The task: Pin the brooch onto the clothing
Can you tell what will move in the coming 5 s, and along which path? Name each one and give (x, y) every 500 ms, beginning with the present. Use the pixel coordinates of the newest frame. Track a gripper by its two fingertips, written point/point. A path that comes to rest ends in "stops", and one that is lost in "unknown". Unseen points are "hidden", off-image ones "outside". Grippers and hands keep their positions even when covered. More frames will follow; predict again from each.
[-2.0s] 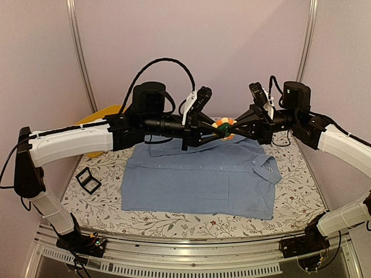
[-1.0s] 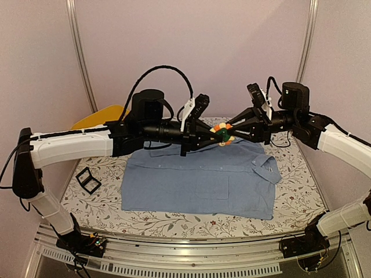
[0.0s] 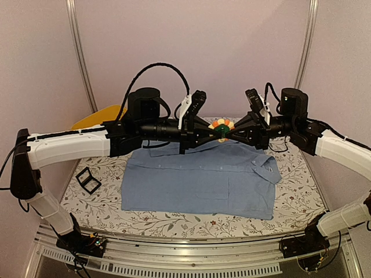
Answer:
orange and yellow flower brooch: (221, 130) (225, 119) (216, 143) (213, 149) (213, 147) (214, 145) (211, 113) (208, 87) (210, 91) (218, 93) (214, 105)
robot's left gripper: (221, 133)/(221, 135) (217, 131)/(219, 144) (205, 126)/(208, 145) (207, 134)/(208, 143) (207, 138)/(208, 146) (208, 142)/(208, 142) (204, 118)/(204, 118) (199, 90)/(199, 90) (201, 95)/(201, 95) (209, 95)/(209, 95) (206, 108)/(206, 108)
robot's right gripper: (226, 135)/(225, 134) (230, 124)/(230, 124) (222, 146)/(222, 145) (219, 151)/(219, 151) (220, 149)/(219, 148) (219, 148)/(219, 147) (231, 141)/(231, 121) (222, 122)/(221, 98) (216, 118)/(215, 99) (216, 121)/(216, 98) (212, 117)/(215, 94)

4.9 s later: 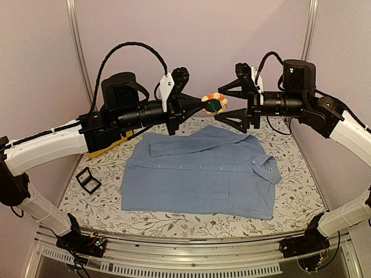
orange and yellow flower brooch: (214, 104) (213, 113) (212, 115) (212, 116) (211, 116) (207, 112) (205, 86) (207, 82) (209, 82) (215, 83) (203, 139)
robot's left gripper: (206, 104)/(206, 104) (205, 113)/(205, 113) (205, 114)/(205, 114) (204, 116)/(204, 117) (204, 116)/(204, 117) (201, 111)/(201, 111) (195, 89)/(195, 89) (198, 85)/(198, 86) (200, 86)/(200, 87) (188, 88)/(197, 105) (199, 125)/(204, 145)
robot's right gripper: (215, 117)/(218, 92) (209, 124)/(210, 109) (209, 124)/(209, 108) (208, 122)/(209, 109) (206, 120)/(207, 108) (210, 123)/(211, 107) (211, 111)/(211, 95) (210, 98)/(210, 90) (207, 91)/(207, 90) (215, 92)/(215, 91) (208, 146)/(208, 146)

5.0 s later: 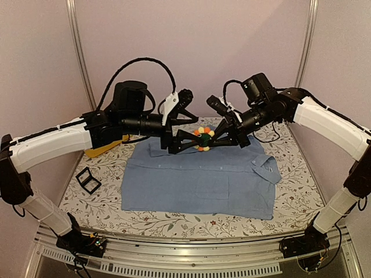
orange and yellow flower brooch: (203, 138) (202, 150) (201, 150) (205, 140) (209, 111) (213, 113) (213, 112) (211, 111) (210, 107) (213, 106) (215, 109)
robot's left gripper: (198, 121)/(203, 141) (202, 140)/(203, 157) (202, 144)/(202, 147) (203, 138)/(203, 138) (201, 107)/(201, 107) (205, 109)/(205, 110) (205, 109)/(205, 109) (205, 108)/(205, 109) (204, 104)/(204, 104) (207, 103)/(207, 104) (208, 107)/(208, 108)
robot's right gripper: (208, 144)/(208, 143) (208, 156)/(208, 155) (207, 156)/(207, 155) (211, 152)/(211, 134) (217, 129)/(219, 106) (212, 120)/(211, 105) (212, 115)/(211, 103) (210, 113)/(210, 105) (209, 107)/(209, 105) (207, 107)/(206, 103) (206, 116)/(206, 105)

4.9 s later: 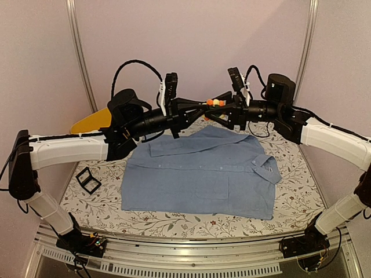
orange and yellow flower brooch: (216, 109) (212, 108) (211, 108) (211, 108) (211, 108) (223, 120) (236, 135) (245, 149) (255, 163) (254, 166) (251, 170)
robot's left gripper: (208, 107)/(208, 107) (204, 103)/(205, 103) (205, 104)/(205, 104) (205, 104)/(205, 105) (205, 104)/(205, 105) (201, 101)/(209, 115) (204, 159)/(209, 172) (221, 179)/(222, 191) (236, 183)/(237, 195) (237, 185)/(239, 192) (232, 193)/(232, 193)
robot's right gripper: (206, 113)/(206, 104) (216, 124)/(216, 104) (216, 116)/(215, 103) (212, 111)/(211, 105) (210, 109)/(210, 108) (217, 105)/(217, 105) (239, 144)/(240, 145) (248, 161)/(249, 161) (255, 163)/(256, 163) (255, 168)/(256, 169) (252, 170)/(253, 171)

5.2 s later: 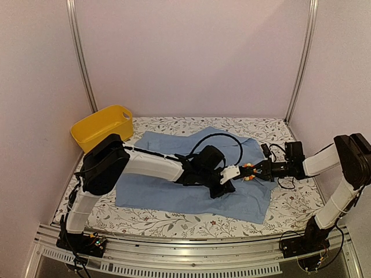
orange and yellow flower brooch: (248, 171) (242, 179) (241, 181) (241, 182) (241, 182) (241, 183) (240, 185) (238, 187) (238, 190) (238, 195) (237, 195)
robot's left gripper: (234, 191)/(234, 191) (234, 192)/(234, 192) (236, 190)/(236, 190) (236, 190)/(236, 190) (236, 189)/(236, 189) (236, 186)/(236, 187) (233, 181)/(235, 189) (229, 177)/(231, 185) (229, 183)/(231, 192) (231, 194)/(230, 202) (230, 200)/(229, 209)
robot's right gripper: (248, 171)/(248, 172) (242, 178)/(243, 178) (242, 180)/(242, 180) (241, 182)/(241, 183) (241, 183)/(241, 184) (239, 185)/(240, 185) (239, 186)/(239, 186) (239, 187)/(239, 187) (239, 191)/(239, 191) (238, 195)/(238, 195) (237, 195)/(237, 195)

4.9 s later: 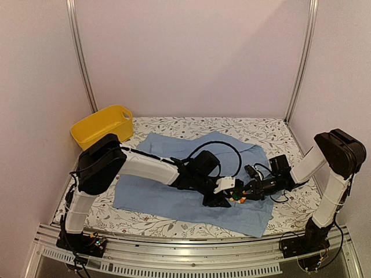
robot's left gripper: (231, 198)/(230, 207) (230, 204)/(230, 204) (230, 199)/(230, 199) (230, 194)/(230, 194) (231, 191)/(231, 194) (228, 190)/(229, 201) (225, 188)/(224, 203) (230, 194)/(227, 204) (231, 196)/(226, 210) (228, 199)/(224, 214) (227, 195)/(224, 210)
robot's right gripper: (237, 195)/(238, 195) (236, 195)/(236, 196) (236, 196)/(236, 197) (235, 198)/(236, 199) (236, 199)/(236, 200) (235, 201)/(236, 201) (235, 201)/(235, 202) (235, 201)/(235, 202) (234, 201)/(234, 202) (233, 201)/(233, 202) (231, 203)/(231, 203)

